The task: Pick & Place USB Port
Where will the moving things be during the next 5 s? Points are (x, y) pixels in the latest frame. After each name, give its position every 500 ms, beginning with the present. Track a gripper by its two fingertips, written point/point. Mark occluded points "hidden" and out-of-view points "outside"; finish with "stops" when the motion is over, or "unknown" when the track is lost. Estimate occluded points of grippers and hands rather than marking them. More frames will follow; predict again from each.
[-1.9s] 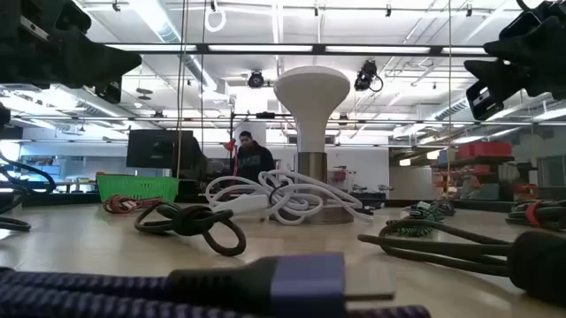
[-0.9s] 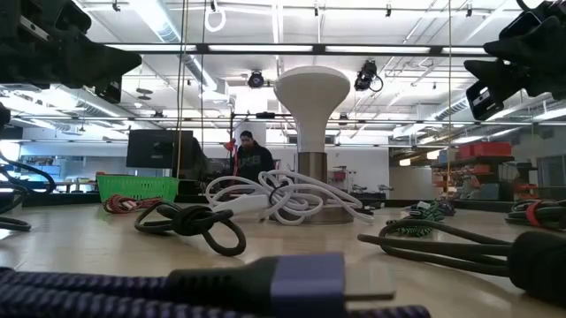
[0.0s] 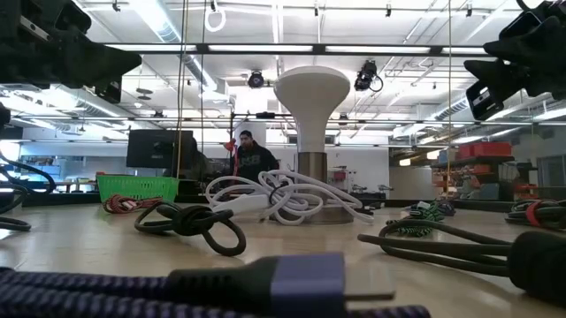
robot's left gripper: (139, 61)/(138, 61) (139, 60)/(138, 60) (140, 42)/(139, 41) (137, 39)/(136, 38) (143, 42)/(143, 41) stops
robot's right gripper: (485, 51)/(467, 66) (485, 54)/(466, 63) (491, 11)/(471, 23) outside (396, 52)/(399, 58) (413, 147)/(420, 145) (419, 185)/(430, 179) (416, 187)/(432, 181) (422, 209)/(439, 205) (432, 214)/(439, 214) (430, 208)/(431, 208)

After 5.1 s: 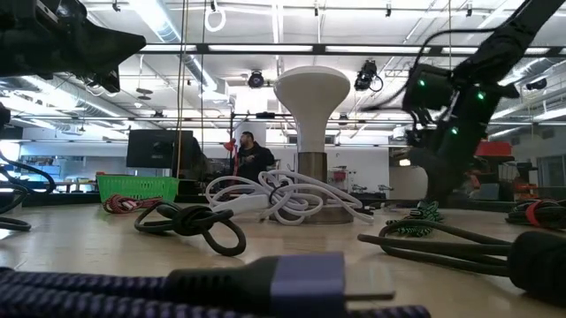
dark purple coiled cable: (426, 203) (413, 149) (447, 75) (502, 41) hidden hidden hidden hidden hidden hidden hidden
robot's right gripper: (425, 201)/(426, 201) (401, 151)/(402, 151) (447, 74)/(447, 75) outside outside outside outside outside outside outside outside

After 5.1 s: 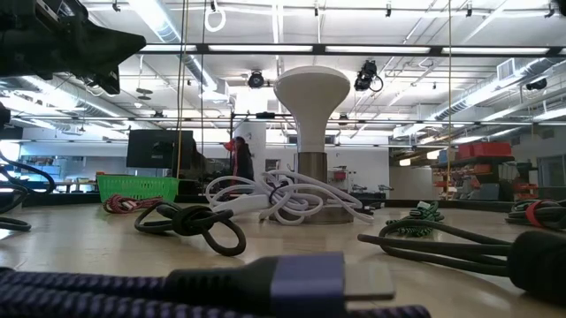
black cable with red strap: (541, 215) (541, 215) (536, 213) (508, 185) (405, 66) hidden hidden hidden hidden hidden (212, 46)
robot's left gripper: (144, 42)/(143, 42) (144, 42)/(143, 42) (143, 37)/(143, 37) (142, 29)/(141, 28) (135, 0)/outside outside outside outside outside outside (197, 69)/(199, 70)
robot's right gripper: outside (561, 186)/outside (518, 232)/(557, 238) (545, 231)/(548, 231) (395, 59)/(396, 60) outside outside outside outside outside (312, 0)/(314, 4)

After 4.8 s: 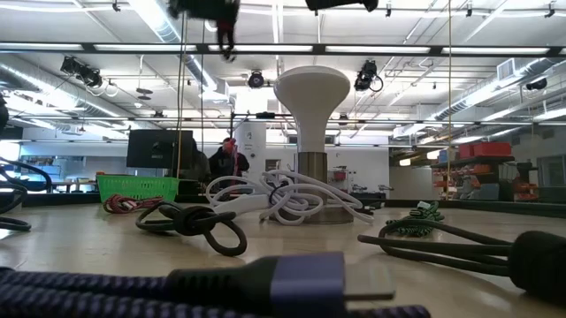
black cable with red strap: (226, 28) (196, 67) (167, 105) (141, 139) (139, 156) (138, 170) (138, 188) stops
robot's left gripper: (229, 25)/(232, 25) (170, 99)/(172, 101) (151, 129)/(150, 132) (149, 141)/(148, 143) (142, 161)/(140, 164) (149, 163)/(148, 168) (152, 160)/(151, 171) (192, 159)/(200, 160) (198, 167)/(215, 158) (211, 195)/(230, 188) (226, 204)/(244, 196)
robot's right gripper: outside/(313, 2) outside/(314, 1) outside outside outside outside outside outside outside outside outside

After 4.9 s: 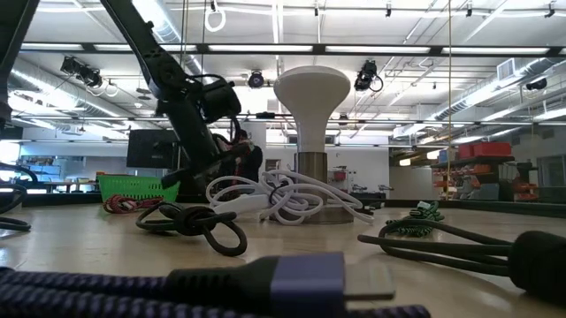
thin black bundled cable: (209, 198) (209, 198) (198, 184) (171, 148) (143, 164) (143, 168) (144, 175) (144, 181) stops
robot's left gripper: (221, 207)/(239, 199) (232, 204)/(235, 203) (223, 192)/(226, 192) (165, 143)/(166, 144) (145, 166)/(146, 167) (143, 169)/(144, 169) (141, 166)/(145, 172) (164, 147)/(172, 148) (215, 75)/(214, 63) (218, 41)/(209, 22) (212, 30)/(197, 7)
robot's right gripper: outside outside outside outside outside outside outside (319, 20)/(322, 23) (316, 58)/(319, 60) (306, 83)/(308, 85) (298, 145)/(301, 146)

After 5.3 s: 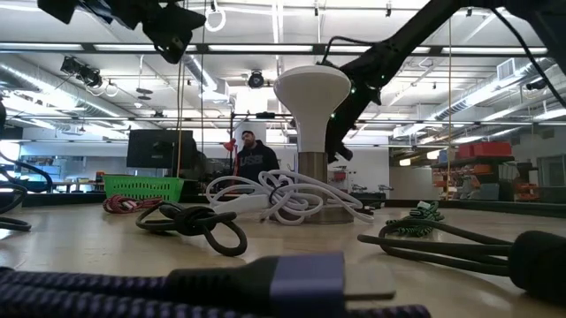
robot's left gripper: (203, 18)/outside (190, 5)/outside (192, 7)/outside (191, 8)/outside (192, 9)/outside (193, 12)/outside (195, 14)/outside (197, 17)/outside (197, 20)/outside (194, 28)/(184, 1) (192, 29)/(181, 3)
robot's right gripper: (298, 164)/(304, 167) (298, 189)/(308, 191) (305, 193)/(315, 193) (315, 202)/(317, 202) (311, 168)/(312, 168) (320, 80)/(321, 80) outside outside outside outside outside

